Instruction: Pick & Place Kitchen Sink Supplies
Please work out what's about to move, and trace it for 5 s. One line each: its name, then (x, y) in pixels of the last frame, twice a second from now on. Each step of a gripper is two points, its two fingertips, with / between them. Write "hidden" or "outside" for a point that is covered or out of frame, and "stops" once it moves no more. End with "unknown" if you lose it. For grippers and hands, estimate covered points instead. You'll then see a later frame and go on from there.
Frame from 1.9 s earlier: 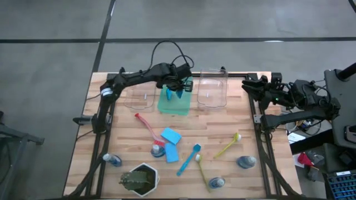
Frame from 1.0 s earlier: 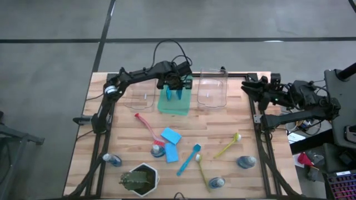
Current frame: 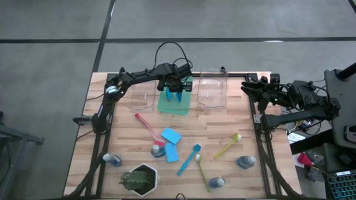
robot's left gripper: (178, 91)/(179, 91) (179, 90)/(180, 90) (179, 90)/(182, 90) (179, 91)/(182, 91) (178, 90)/(182, 90) (180, 87)/(183, 87) (183, 96)/(185, 99) (178, 119)/(178, 122) (167, 132)/(166, 135) (170, 137)/(168, 141) (170, 135)/(169, 139)
robot's right gripper: (240, 88)/(240, 84) (240, 88)/(240, 84) (240, 88)/(240, 84) (240, 88)/(240, 84) (240, 88)/(240, 84) (238, 89)/(238, 85) (236, 90)/(237, 85) (234, 91)/(235, 87) (231, 93)/(232, 88) (222, 95)/(223, 91) (224, 92)/(226, 88)

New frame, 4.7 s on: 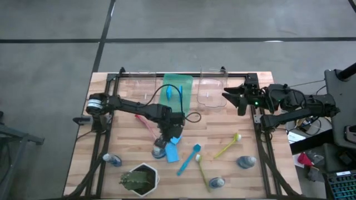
blue sponge: (171, 136) (172, 136) (174, 135) (176, 134) (177, 135) (176, 135) (179, 134) (177, 132) hidden hidden hidden
robot's left gripper: (172, 138)/(170, 141) (167, 137)/(166, 140) (171, 135)/(169, 138) (175, 133)/(174, 137) (177, 135)/(175, 138) (177, 136)/(175, 138) (176, 136)/(176, 136) (176, 135)/(176, 135) (177, 123)/(177, 123) (176, 101)/(176, 101) (176, 88)/(176, 88)
robot's right gripper: (222, 94)/(223, 90) (225, 92)/(226, 87) (225, 91)/(226, 87) (225, 91)/(226, 87) (225, 91)/(226, 87) (225, 91)/(226, 87) (223, 91)/(225, 87) (224, 91)/(225, 87) (231, 86)/(232, 81) (238, 84)/(238, 78) (238, 85)/(238, 79)

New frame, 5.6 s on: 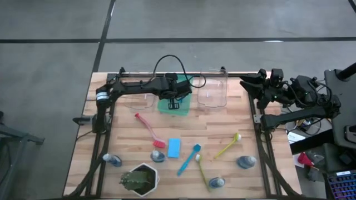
robot's left gripper: (175, 90)/(175, 90) (176, 89)/(176, 89) (175, 90)/(175, 90) (176, 90)/(176, 90) (176, 92)/(176, 92) (176, 92)/(176, 92) (176, 92)/(176, 92) (177, 93)/(177, 93) (176, 91)/(177, 94) (178, 90)/(178, 93) (182, 105)/(182, 108)

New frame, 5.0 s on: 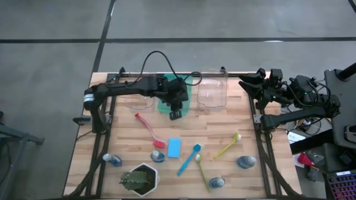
robot's left gripper: (182, 105)/(182, 108) (179, 123)/(179, 125) (178, 131)/(178, 137) (177, 136)/(177, 142) (177, 138)/(176, 143) (177, 137)/(177, 142) (174, 140)/(174, 143) (175, 142)/(175, 142) (176, 141)/(176, 141) (175, 138)/(175, 143) (173, 139)/(173, 144)

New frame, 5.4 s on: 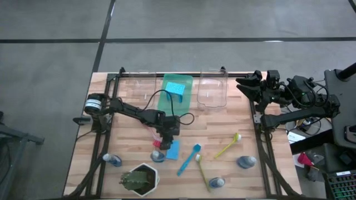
blue sponge: (173, 149) (176, 148) (187, 141) (194, 114) (197, 115) (199, 115) stops
robot's left gripper: (173, 140)/(173, 143) (175, 140)/(175, 140) (186, 130)/(186, 130) (189, 104)/(189, 104) (194, 101)/(194, 101) stops
robot's right gripper: (236, 86)/(235, 80) (236, 84)/(236, 79) (236, 88)/(235, 83) (226, 109)/(223, 105) (218, 118)/(213, 114) (211, 118)/(203, 116) (206, 118)/(195, 116) (208, 118)/(196, 115) (204, 119)/(192, 118) stops

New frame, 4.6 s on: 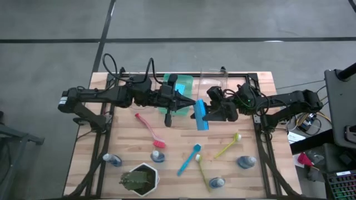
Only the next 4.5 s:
blue sponge: (201, 115) (201, 115) (201, 116) (198, 112) (194, 99) (184, 93) (180, 88) (177, 85) stops
robot's left gripper: (195, 103)/(195, 103) (195, 102)/(195, 103) (191, 96)/(190, 104) (173, 89)/(173, 96) (158, 87)/(158, 94) (143, 87)/(143, 93) (138, 88)/(138, 95) stops
robot's right gripper: (203, 118)/(191, 117) (203, 118)/(191, 117) (204, 119)/(192, 118) (197, 117)/(189, 114) (191, 104)/(191, 97) (178, 99)/(181, 91) (179, 100)/(181, 91) (174, 88)/(175, 79) stops

